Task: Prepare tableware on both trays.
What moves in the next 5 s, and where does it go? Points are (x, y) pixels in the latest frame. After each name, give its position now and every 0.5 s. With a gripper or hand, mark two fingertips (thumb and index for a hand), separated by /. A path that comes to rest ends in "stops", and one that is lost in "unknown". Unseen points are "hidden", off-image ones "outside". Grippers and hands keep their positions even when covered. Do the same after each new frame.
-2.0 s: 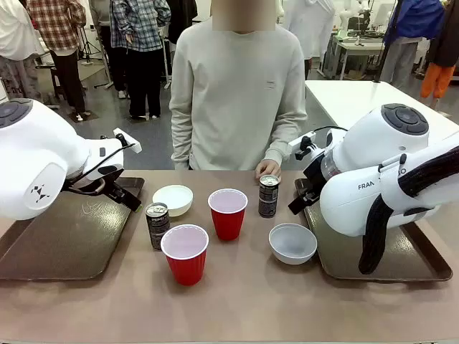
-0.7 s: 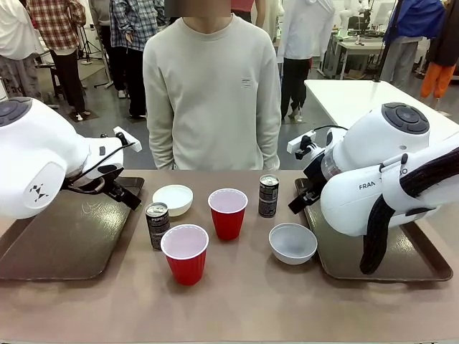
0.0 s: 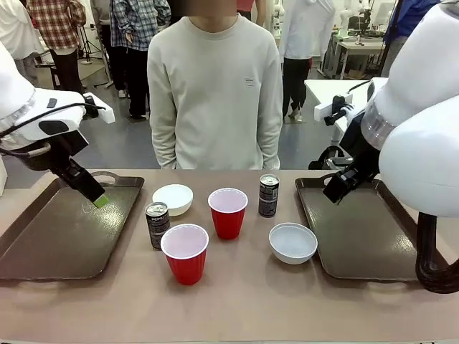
red plastic cup: (228, 214) (228, 214) (228, 214) (228, 214) (228, 214) (228, 214) (228, 214) (228, 214) (229, 213) (219, 157) (203, 91)
hand on the left: outside outside outside outside outside outside (187, 169)/(177, 176) (228, 185)/(197, 200) (237, 193)/(210, 215) (228, 153)/(210, 170) (210, 105)/(213, 114)
robot's left gripper: (103, 203)/(78, 183) (103, 193)/(81, 180) (54, 161)/(51, 174) (16, 169)/(9, 188) (12, 171)/(4, 189) stops
robot's right gripper: (364, 179)/(332, 200) (357, 181)/(327, 190) (386, 184)/(376, 162) (418, 205)/(407, 178) (427, 207)/(414, 179) (427, 207)/(414, 179) (426, 207)/(414, 180) (414, 197)/(396, 172) (384, 181)/(347, 168) (387, 183)/(349, 174) (353, 209)/(314, 207)

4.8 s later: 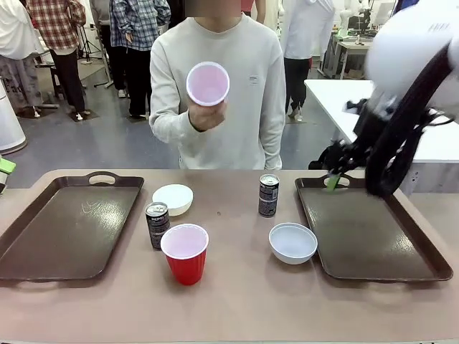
red plastic cup: (208, 85) (195, 99) (122, 163) (79, 202) stops
black soda can: (268, 196) (268, 196) (268, 196) (268, 196) (268, 196) (268, 196) (268, 196) (268, 196) (268, 196) (269, 196) (273, 185)
pale blue-gray bowl: (293, 243) (293, 243) (293, 243) (293, 243) (293, 243) (290, 244) (290, 245) (308, 216) (316, 209) (352, 200) (367, 195)
hand on the left: (224, 102)/(214, 109) (188, 111)/(212, 121) (128, 155)/(143, 172) (100, 186)/(60, 181) outside outside outside outside outside outside outside
hand on the right: outside outside outside outside outside outside outside (260, 148)/(263, 153) (256, 174)/(278, 183) (256, 190)/(278, 195) (261, 180)/(279, 185)
robot's right gripper: (372, 193)/(333, 188) (343, 226)/(304, 226) (338, 237)/(302, 236) (323, 246)/(301, 246) (312, 247)/(306, 247) (309, 244)/(308, 244) (311, 244)/(310, 244) (335, 210)/(334, 210) (336, 212)/(334, 212) (387, 193)/(385, 193) (388, 196)/(386, 196)

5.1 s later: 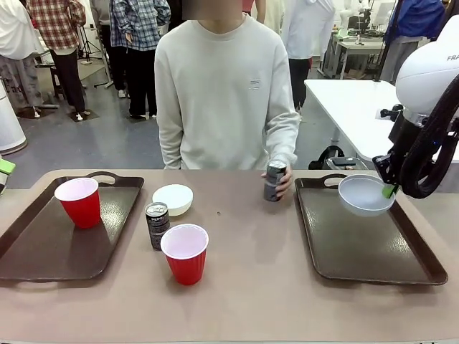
black soda can: (275, 181) (313, 188) (351, 194) stops
pale blue-gray bowl: (366, 195) (377, 207) (388, 220) (377, 230) (369, 237) (367, 237) stops
hand on the left: outside outside outside outside outside outside outside outside (181, 169)/(173, 177) (177, 195)/(146, 217) (173, 215)/(147, 226)
hand on the right: (263, 176)/(280, 181) (296, 183)/(326, 184) (330, 190)/(371, 186) outside outside outside outside outside outside outside outside
robot's right gripper: (389, 195)/(387, 195) (394, 208)/(392, 208) (410, 217)/(408, 218) (401, 229)/(400, 229) (385, 238)/(384, 238) (396, 234)/(372, 234) (409, 220)/(389, 224) (439, 210)/(406, 215) (439, 207)/(404, 212) (438, 207)/(404, 213) (420, 225)/(401, 213)

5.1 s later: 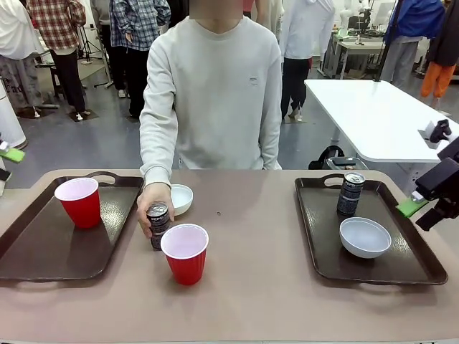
black soda can: (159, 226) (196, 150) (178, 148) (160, 145) (142, 143) (111, 171) (98, 182) stops
hand on the left: (172, 219)/(149, 226) (191, 134)/(194, 154) (176, 131)/(176, 148) (161, 129)/(157, 142) (146, 126)/(138, 136) (119, 160)/(100, 163) (98, 164)/(80, 171) outside outside outside outside
robot's left gripper: (23, 158)/(11, 175) (54, 152)/(26, 153) (56, 168)/(26, 162) (62, 164)/(31, 159) (95, 176)/(64, 165) (31, 214)/(2, 195) (46, 204)/(15, 188) (122, 174)/(92, 165) (143, 174)/(114, 166) (159, 200)/(132, 193) (161, 194)/(153, 192)
robot's right gripper: (422, 228)/(405, 213) (440, 230)/(429, 201) (448, 231)/(437, 201) stops

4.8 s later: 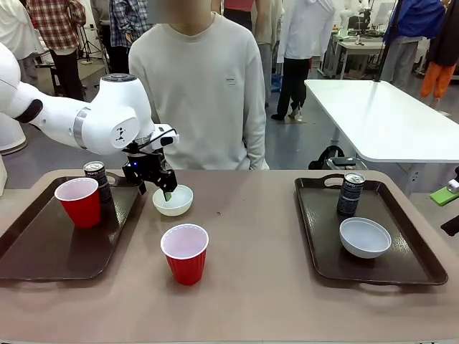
red plastic cup: (185, 254) (185, 254) (185, 254) (185, 254) (191, 212) (202, 143) (215, 88) (252, 109) (322, 191) (328, 203) (328, 203)
white bowl: (173, 200) (173, 200) (174, 201) (141, 181) (115, 183) (93, 198) (78, 216) (87, 240) (79, 244) (73, 244) (73, 244)
hand on the right: outside outside (255, 162)/(260, 168) (211, 201)/(235, 219) (193, 189)/(219, 208) (194, 143)/(209, 156) (199, 105)/(206, 114) (235, 118)/(243, 125) (303, 184)/(329, 179) (305, 185)/(326, 179) outside
robot's left gripper: (160, 199)/(151, 196) (158, 197)/(155, 197) (158, 196)/(157, 196) (126, 169)/(125, 169) (101, 170)/(99, 170) (72, 185)/(70, 185) (62, 211)/(61, 210) (69, 234)/(68, 233) (72, 232)/(49, 227) (73, 230)/(40, 222) (85, 199)/(51, 201)

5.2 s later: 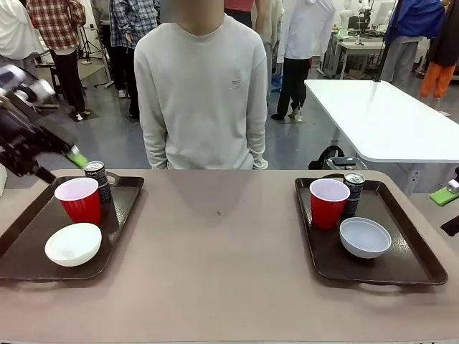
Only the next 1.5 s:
robot's left gripper: (82, 167)/(54, 182) (58, 137)/(54, 168) (40, 133)/(37, 167) (32, 129)/(28, 164)
robot's right gripper: (447, 231)/(435, 202) outside outside outside

